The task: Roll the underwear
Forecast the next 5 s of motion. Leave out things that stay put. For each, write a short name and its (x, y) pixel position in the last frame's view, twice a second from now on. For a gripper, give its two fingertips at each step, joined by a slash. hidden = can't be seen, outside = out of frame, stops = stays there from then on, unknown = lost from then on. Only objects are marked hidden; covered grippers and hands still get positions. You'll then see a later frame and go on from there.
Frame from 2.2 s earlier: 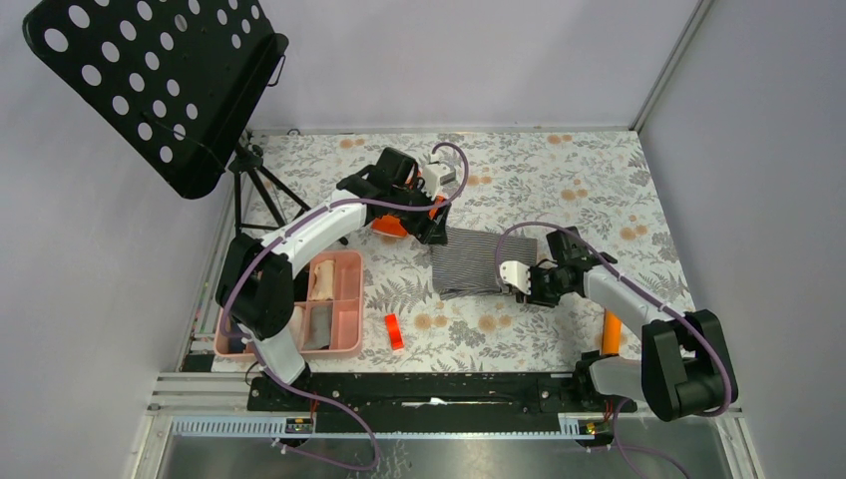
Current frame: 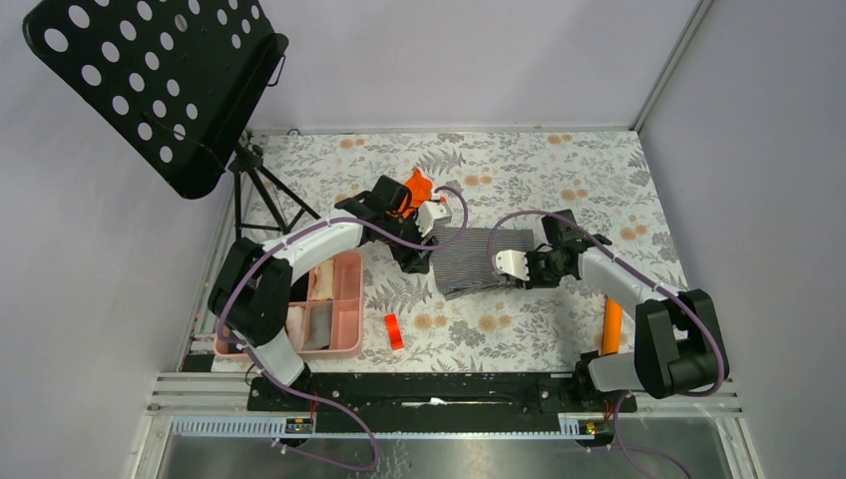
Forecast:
robot's left gripper: (420, 253)/(428, 270) (421, 253)/(428, 270) (421, 257)/(428, 275) (443, 276)/(446, 291) (448, 284)/(451, 299) (453, 285)/(455, 297) (450, 289)/(450, 290) (444, 268)/(444, 269) (449, 241)/(450, 242) (452, 230)/(452, 231) (453, 222)/(453, 223)
robot's right gripper: (531, 283)/(529, 273) (532, 290)/(530, 279) (529, 279)/(529, 279) (530, 284)/(530, 284) (529, 284)/(529, 284) (529, 283)/(529, 283) (529, 285)/(529, 285) (530, 288)/(530, 288) (536, 263)/(536, 263) (536, 252)/(536, 252) (532, 252)/(532, 252)

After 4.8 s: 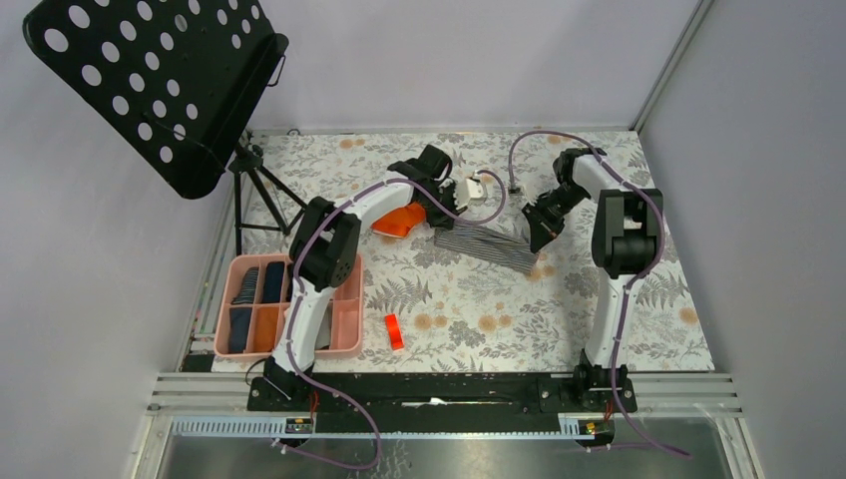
robot's left gripper: (451, 226)/(451, 227) (451, 218)/(453, 224) (448, 188)/(455, 201) (454, 230)/(456, 234) (461, 218)/(463, 224) (464, 214)/(469, 223) (445, 201)/(455, 214) (433, 225)/(447, 232) (446, 214)/(460, 220) (454, 208)/(467, 217) (474, 250)/(476, 269)
robot's right gripper: (533, 251)/(533, 251) (530, 250)/(532, 248) (525, 238)/(534, 230) (526, 248)/(533, 243) (526, 254)/(532, 250) (507, 273)/(514, 271) (506, 244)/(513, 242) (498, 255)/(507, 253) (494, 280)/(503, 279) (496, 277)/(506, 276) (528, 243)/(543, 235)

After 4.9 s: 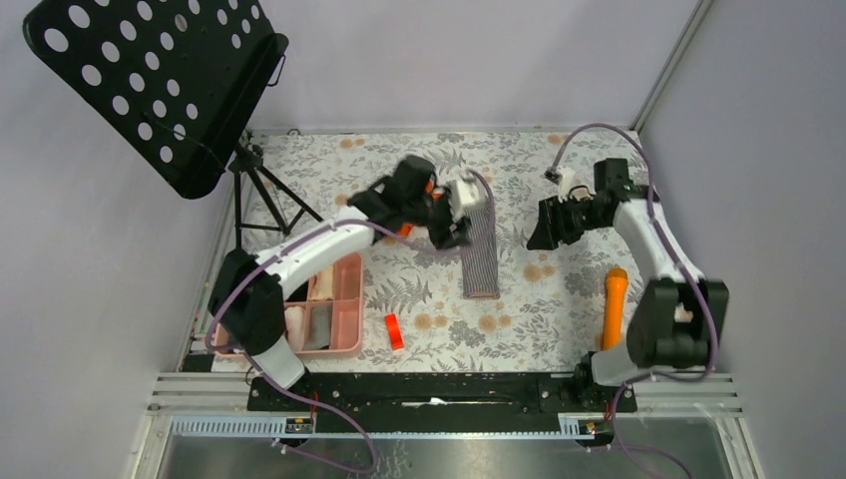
robot's left gripper: (467, 225)/(471, 244) (481, 281)/(481, 300) (480, 285)/(479, 304) (481, 288)/(481, 292) (478, 275)/(479, 278) (478, 278)/(479, 280) (479, 278)/(480, 280) (480, 277)/(481, 279) (468, 266)/(472, 269) (433, 223)/(439, 228) (440, 249)/(443, 261)
robot's right gripper: (527, 246)/(540, 241) (528, 254)/(547, 247) (529, 253)/(549, 245) (533, 271)/(551, 258) (508, 317)/(513, 281) (490, 303)/(491, 267) (483, 294)/(483, 263) (481, 283)/(480, 266) (479, 277)/(479, 276) (481, 286)/(481, 285) (484, 272)/(485, 272)

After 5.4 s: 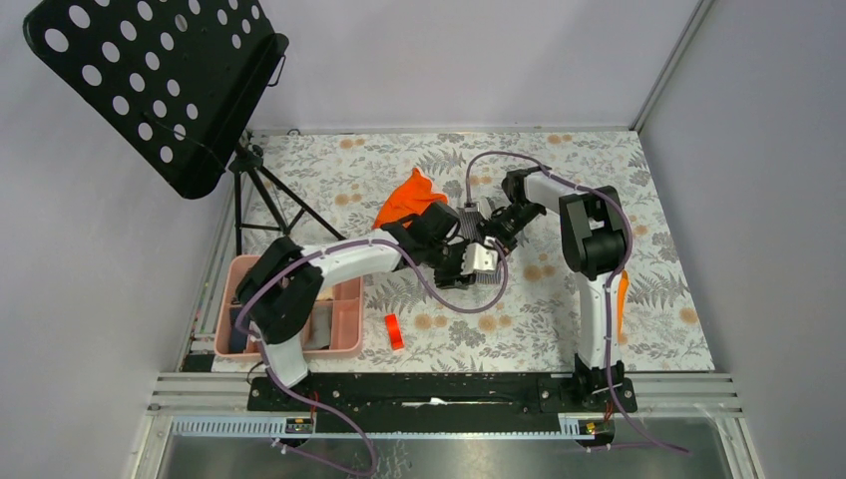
robot's left gripper: (469, 270)/(467, 286) (475, 267)/(471, 285) (477, 268)/(474, 279) (471, 274)/(470, 276) (468, 278)/(468, 280) (468, 277)/(468, 278) (468, 277)/(468, 278) (462, 269)/(464, 273) (431, 218)/(435, 225) (455, 256)/(456, 269) (469, 271)/(466, 286)
robot's right gripper: (484, 271)/(484, 271) (484, 271)/(484, 271) (484, 271)/(484, 271) (494, 211)/(498, 208) (538, 234)/(550, 222) (486, 286)/(487, 263) (476, 292)/(474, 269) (472, 275)/(472, 275) stops

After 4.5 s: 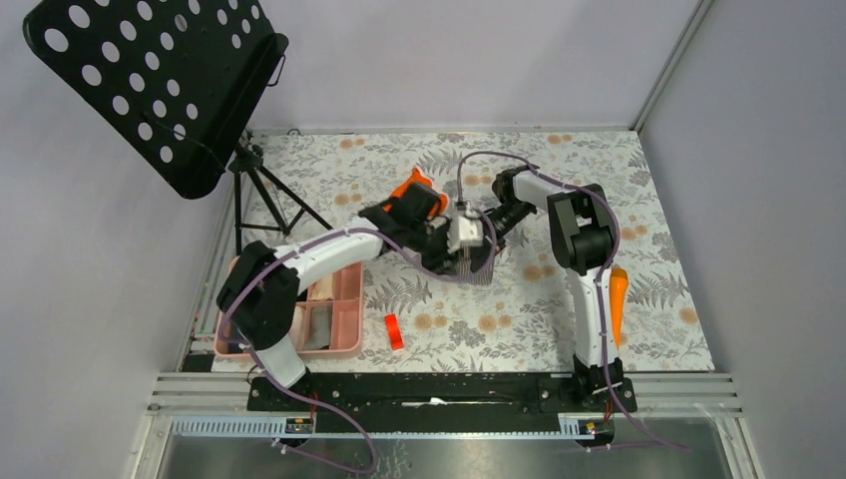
robot's left gripper: (457, 260)/(458, 273) (469, 271)/(466, 286) (470, 270)/(466, 286) (470, 271)/(469, 275) (470, 274)/(469, 275) (471, 275)/(471, 276) (473, 283)/(472, 284) (475, 285)/(475, 286) (482, 280)/(482, 280) stops
robot's right gripper: (473, 271)/(473, 271) (473, 271)/(473, 271) (473, 271)/(473, 271) (474, 270)/(475, 270) (481, 248)/(485, 246) (492, 250)/(496, 249) (487, 228)/(492, 226) (580, 147)/(597, 140) (538, 266)/(545, 253) (496, 308)/(493, 283) (489, 296)/(485, 270)

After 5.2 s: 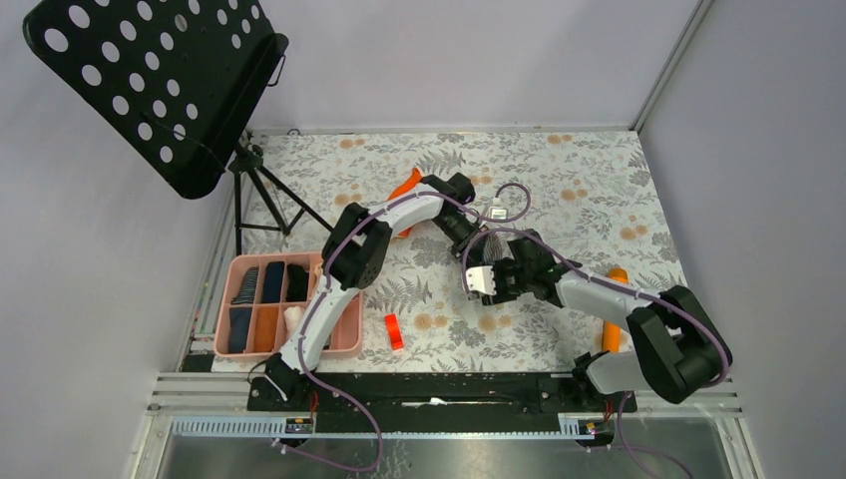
robot's left gripper: (483, 279)/(483, 279) (454, 242)/(457, 244) (441, 206)/(446, 216) (473, 270)/(470, 288) (477, 275)/(473, 294) (476, 282)/(475, 287) stops
robot's right gripper: (487, 291)/(485, 275) (483, 287)/(483, 287) (486, 283)/(486, 283) (485, 281)/(485, 281) (484, 280)/(484, 280) (484, 279)/(485, 279) (523, 168)/(530, 161) (580, 220)/(602, 203) (547, 315)/(550, 294) (500, 309)/(496, 283) (491, 296)/(488, 278)

